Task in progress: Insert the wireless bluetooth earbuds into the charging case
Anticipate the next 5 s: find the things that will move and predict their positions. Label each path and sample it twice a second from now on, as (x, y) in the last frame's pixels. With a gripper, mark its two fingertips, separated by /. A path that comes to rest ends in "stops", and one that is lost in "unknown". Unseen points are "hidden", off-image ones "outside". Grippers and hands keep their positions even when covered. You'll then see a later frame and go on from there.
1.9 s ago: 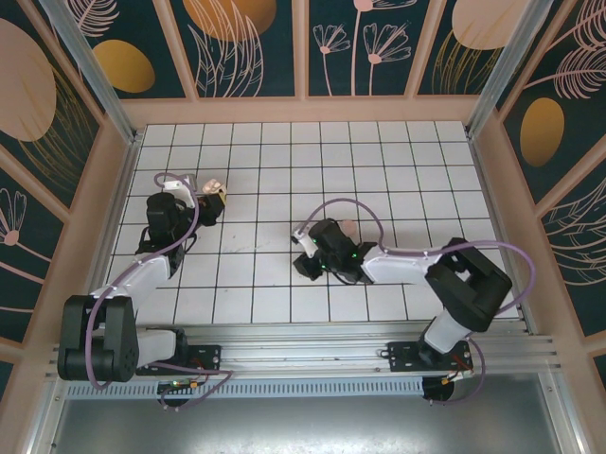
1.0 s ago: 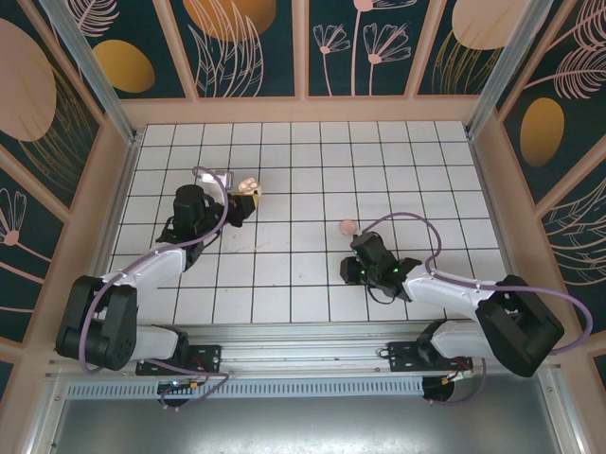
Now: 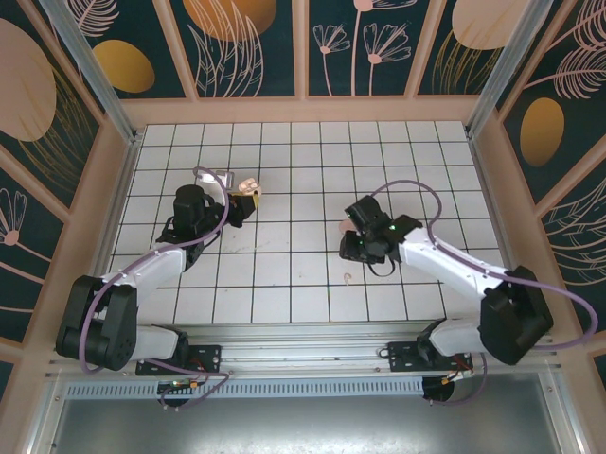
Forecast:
pink open charging case: (250, 186) (249, 186) (249, 186) (248, 186) (251, 185) (291, 201) (300, 201) (300, 201) (298, 199) (297, 196) (296, 194)
robot's left gripper: (251, 196)/(255, 197) (250, 196)/(254, 196) (250, 195)/(253, 196) (250, 196)/(254, 197) (252, 195)/(256, 196) (289, 209)/(292, 212) (299, 210)/(302, 214) (301, 209)/(303, 213) (299, 205)/(301, 210) (298, 203)/(300, 208) (297, 200)/(300, 205)
robot's right gripper: (346, 252)/(357, 254) (346, 270)/(357, 271) (342, 273)/(352, 274) (345, 276)/(353, 277) (345, 269)/(350, 270) (338, 208)/(343, 209) (314, 194)/(318, 193) (299, 195)/(303, 193) (296, 196)/(301, 195) stops

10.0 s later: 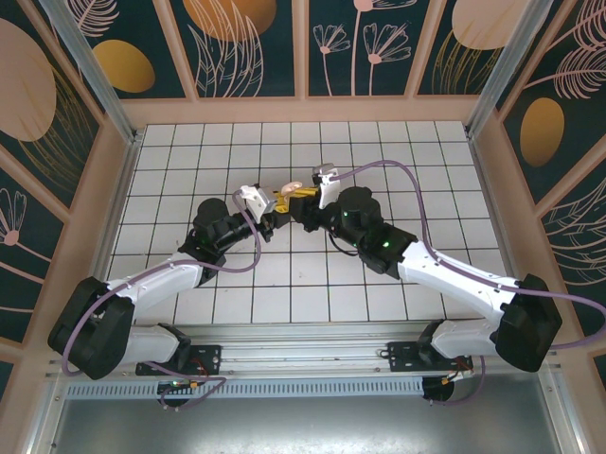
pink open charging case: (293, 190) (291, 187) (290, 184) (287, 182) (277, 176) (267, 182) (256, 187) (250, 192) (257, 194) (264, 195) (285, 186)
robot's left gripper: (292, 198)/(295, 203) (291, 196)/(295, 201) (291, 192)/(294, 197) (289, 188)/(293, 193) (278, 183)/(282, 186) (254, 198)/(258, 200) (251, 200)/(255, 202) (251, 200)/(255, 202) (251, 201)/(256, 203) (265, 203)/(269, 205) (294, 191)/(297, 194)
robot's right gripper: (290, 196)/(297, 193) (285, 196)/(296, 190) (291, 185)/(305, 179) (305, 182)/(319, 179) (317, 202)/(330, 201) (314, 227)/(325, 225) (309, 233)/(319, 231) (308, 236)/(317, 234) (311, 235)/(316, 234) (314, 205)/(319, 205) (316, 168)/(320, 168)

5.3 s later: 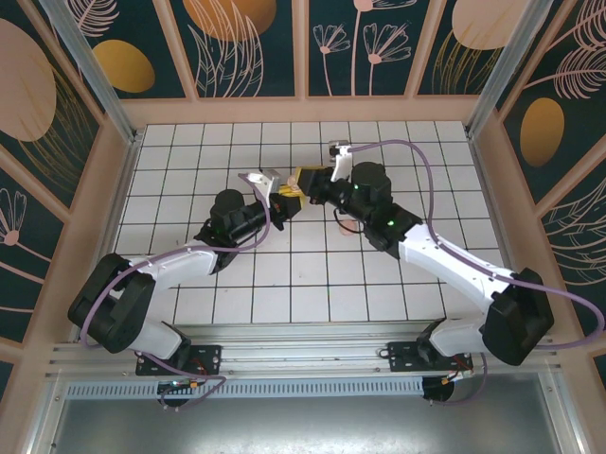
robot's right gripper: (299, 170)/(303, 170) (293, 176)/(297, 175) (295, 180)/(299, 179) (296, 183)/(300, 182) (300, 182)/(304, 181) (300, 172)/(304, 171) (297, 173)/(301, 173) (294, 176)/(297, 175) (297, 178)/(300, 178) stops

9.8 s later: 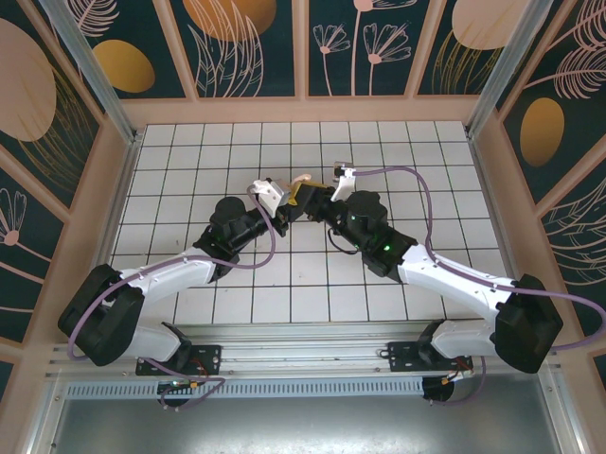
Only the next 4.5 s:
pink open charging case: (301, 184) (301, 184) (301, 184) (301, 184) (301, 184) (301, 183) (303, 186) (307, 190) stops
robot's right gripper: (298, 186)/(305, 186) (298, 185)/(305, 186) (297, 185)/(306, 185) (297, 185)/(307, 186) (299, 185)/(308, 185) (301, 184)/(306, 185) (302, 190)/(307, 189) (304, 194)/(310, 192) (306, 198)/(312, 195) (304, 199)/(314, 194)

